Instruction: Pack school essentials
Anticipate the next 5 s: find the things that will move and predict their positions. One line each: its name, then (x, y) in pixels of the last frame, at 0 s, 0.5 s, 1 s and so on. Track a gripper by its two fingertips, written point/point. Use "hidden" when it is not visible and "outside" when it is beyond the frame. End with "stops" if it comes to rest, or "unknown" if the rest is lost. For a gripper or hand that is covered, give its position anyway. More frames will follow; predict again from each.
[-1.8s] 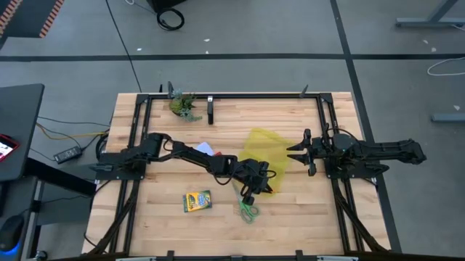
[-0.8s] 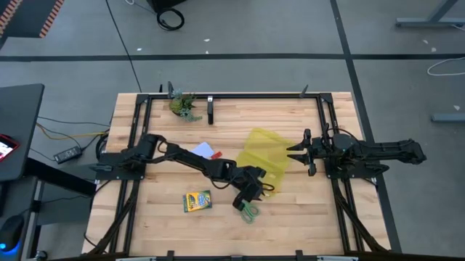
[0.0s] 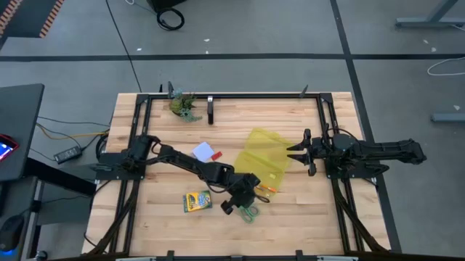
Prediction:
green-handled scissors: (245, 204) (245, 204) (245, 204) (245, 204) (245, 204) (246, 204) (246, 204) (246, 204) (246, 203) (251, 199) (259, 190)
robot's left gripper: (254, 202)/(250, 206) (248, 205)/(241, 211) (250, 204)/(243, 209) (248, 203)/(240, 207) (247, 204)/(241, 209) (247, 201)/(239, 211) (245, 203)/(240, 211) (243, 205)/(240, 209) (243, 201)/(240, 206) (248, 198)/(245, 203) (259, 185)/(256, 190)

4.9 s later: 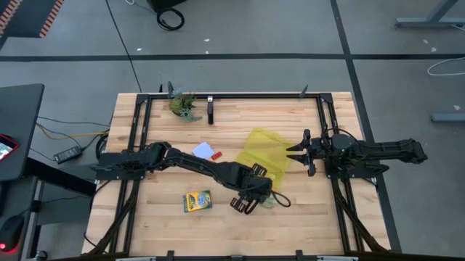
green-handled scissors: (259, 192) (260, 184) (259, 181) (258, 180) (259, 178) stops
robot's left gripper: (257, 188)/(254, 193) (263, 174)/(261, 179) (258, 174)/(256, 179) (257, 176)/(254, 181) (258, 174)/(254, 183) (258, 170)/(256, 176) (249, 167)/(247, 172) (233, 159)/(233, 164) (220, 146)/(221, 151) (217, 148)/(220, 155) (218, 154)/(220, 159)

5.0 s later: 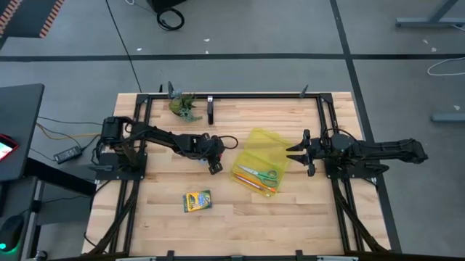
small red eraser: (217, 156) (217, 156) (217, 156) hidden hidden hidden (242, 173) stops
robot's left gripper: (218, 154)/(220, 159) (219, 157)/(219, 158) (221, 155)/(222, 157) (231, 153)/(231, 155) (244, 166)/(244, 169) (245, 172)/(245, 176) (246, 168)/(245, 177) (238, 163)/(237, 171) (219, 170)/(219, 178) (205, 183)/(205, 191) (197, 194)/(199, 204)

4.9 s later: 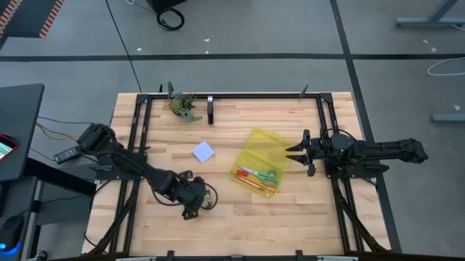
robot's left gripper: (198, 194)/(199, 202) (193, 194)/(197, 212) (195, 194)/(197, 213) (198, 191)/(199, 209) (198, 192)/(198, 210) (198, 194)/(197, 210) (198, 193)/(197, 208) (203, 186)/(201, 201) (203, 184)/(201, 199) (202, 182)/(200, 197) (208, 177)/(205, 191)

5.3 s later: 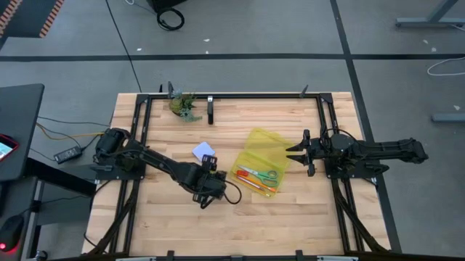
crayon box: (212, 180) (216, 177) (221, 176) (226, 175) (229, 174) (233, 173) (238, 171) (242, 170) (250, 173) (258, 175) (260, 176)
robot's left gripper: (214, 170)/(211, 185) (218, 166)/(214, 180) (221, 167)/(217, 181) (229, 166)/(224, 179) (231, 163)/(225, 176) (234, 162)/(228, 174) (240, 160)/(234, 172) (245, 160)/(239, 172) (255, 162)/(248, 173) (261, 163)/(256, 176) (261, 169)/(254, 181)

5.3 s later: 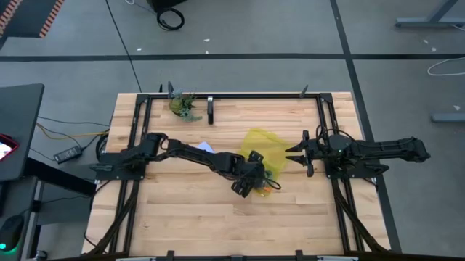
robot's left gripper: (260, 168)/(253, 180) (257, 165)/(249, 180) (254, 163)/(246, 179) (243, 150)/(237, 168) (222, 147)/(220, 162) (210, 145)/(212, 156) (207, 142)/(210, 148) (205, 139)/(208, 144) (205, 140)/(208, 145) (203, 143)/(205, 147) (205, 145)/(207, 149)

